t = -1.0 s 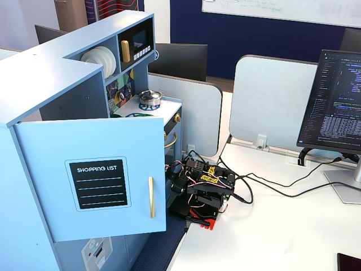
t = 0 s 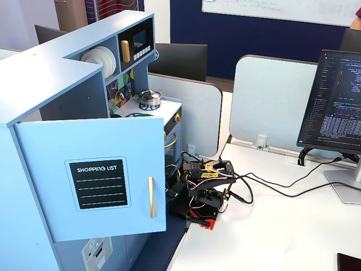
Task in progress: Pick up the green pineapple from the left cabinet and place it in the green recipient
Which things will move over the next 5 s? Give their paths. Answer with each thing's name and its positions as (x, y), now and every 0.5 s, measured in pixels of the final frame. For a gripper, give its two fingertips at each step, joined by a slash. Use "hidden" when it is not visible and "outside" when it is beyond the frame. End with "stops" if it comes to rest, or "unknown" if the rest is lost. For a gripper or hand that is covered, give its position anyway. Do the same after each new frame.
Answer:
black robot gripper: (152, 216)/(149, 213) (140, 198)/(138, 195) (130, 184)/(129, 178) (120, 180)/(120, 171) (111, 182)/(111, 173) (104, 185)/(104, 174) (97, 187)/(97, 178) (92, 188)/(92, 181) (101, 180)/(101, 174) (122, 158)/(123, 152) (138, 131)/(140, 125)

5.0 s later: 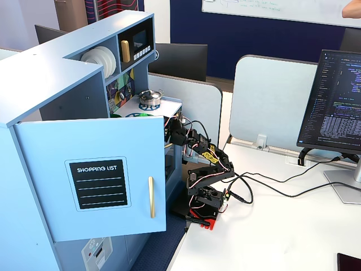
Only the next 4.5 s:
green toy pineapple: (144, 123) (137, 110) (125, 104) (112, 109) hidden hidden hidden hidden hidden hidden
black robot gripper: (138, 131)/(140, 125) (128, 116)/(133, 111) (116, 111)/(121, 106) (104, 116)/(109, 111) (103, 116)/(106, 107) (109, 116)/(111, 108) (128, 151)/(128, 145) (145, 185)/(144, 180) (157, 206)/(155, 203) (161, 210)/(158, 208)

